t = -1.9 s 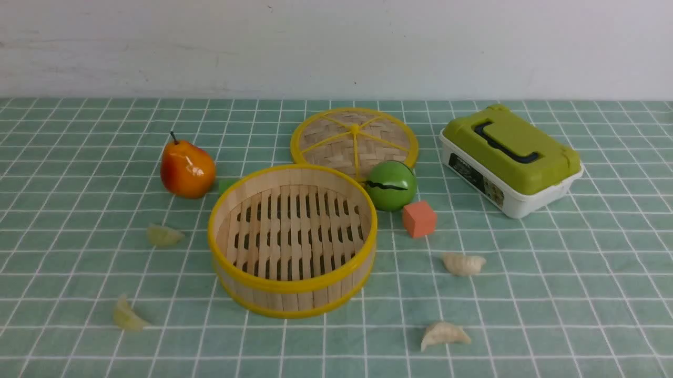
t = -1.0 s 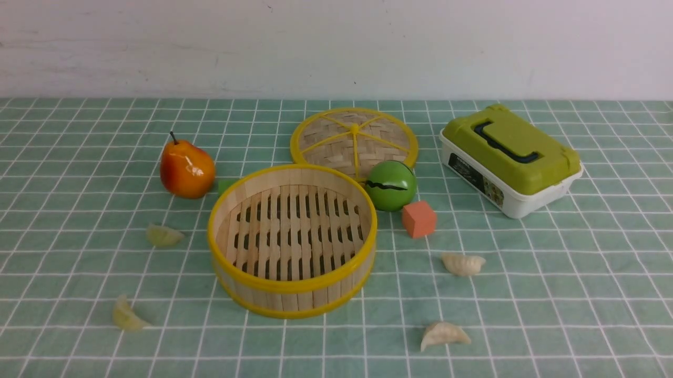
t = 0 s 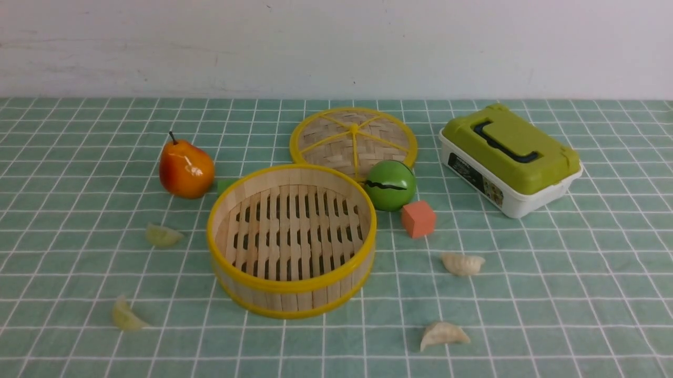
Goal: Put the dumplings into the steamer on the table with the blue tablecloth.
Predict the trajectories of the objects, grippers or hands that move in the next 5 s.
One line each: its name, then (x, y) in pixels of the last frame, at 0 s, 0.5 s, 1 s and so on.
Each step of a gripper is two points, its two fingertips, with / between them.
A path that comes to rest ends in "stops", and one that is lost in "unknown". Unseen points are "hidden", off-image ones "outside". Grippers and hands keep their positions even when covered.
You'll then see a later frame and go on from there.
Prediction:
pale green dumpling: (128, 316) (128, 316) (128, 316) (132, 309) (169, 263) (265, 200) (267, 205) (270, 210) stops
pale green dumpling: (163, 236) (163, 236) (163, 236) (163, 236) hidden (163, 236) (163, 236) (163, 236) (162, 236) (263, 175) (302, 208)
robot's left gripper: outside outside (115, 284)/(118, 283) (110, 323)/(148, 309) (165, 245)/(182, 240) (263, 215)/(278, 213) (216, 160)/(249, 160) (130, 227)/(159, 213) (147, 238)/(168, 227) (239, 147)/(253, 144) (302, 215)/(317, 217)
robot's right gripper: outside outside (625, 326)/(627, 326) (581, 334)/(582, 333) (576, 330)/(578, 329) (570, 331)/(573, 330) (570, 332)/(573, 331) (569, 332)/(573, 330) (566, 328)/(572, 326) (559, 335)/(566, 332) (554, 341)/(561, 338)

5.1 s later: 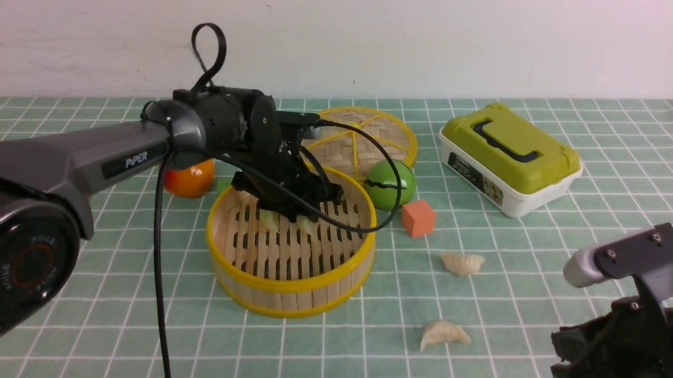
cream white dumpling: (445, 335) (445, 335) (434, 325) (407, 301) (267, 251) (282, 255) stops
cream white dumpling: (463, 264) (463, 264) hidden hidden (463, 264) (463, 264) (463, 264) (469, 265) (362, 233) (319, 251) (319, 247)
robot's left gripper: (298, 214)/(318, 217) (264, 121)/(279, 123) (121, 239)/(121, 239) outside outside outside outside outside stops
robot's right gripper: (554, 343)/(562, 340) (497, 353)/(518, 329) (428, 344)/(442, 317) (402, 312)/(413, 300) (261, 251)/(275, 244) (264, 243)/(297, 230) (438, 223)/(467, 202) (452, 269)/(463, 262) (352, 195)/(364, 195) (303, 237)/(321, 235) (347, 161)/(363, 157)

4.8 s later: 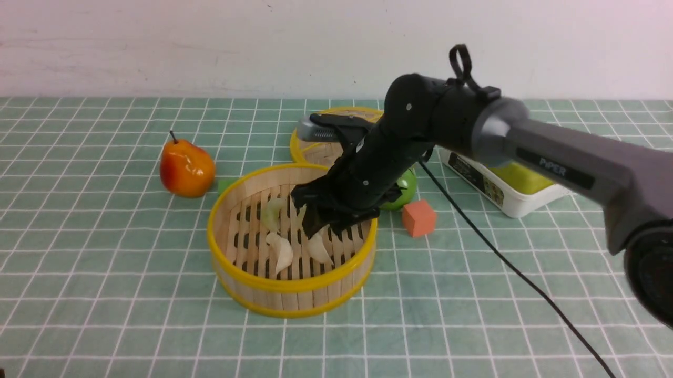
robot's right gripper: (306, 229)/(331, 227) (561, 69)/(561, 69) outside outside outside outside outside outside stops

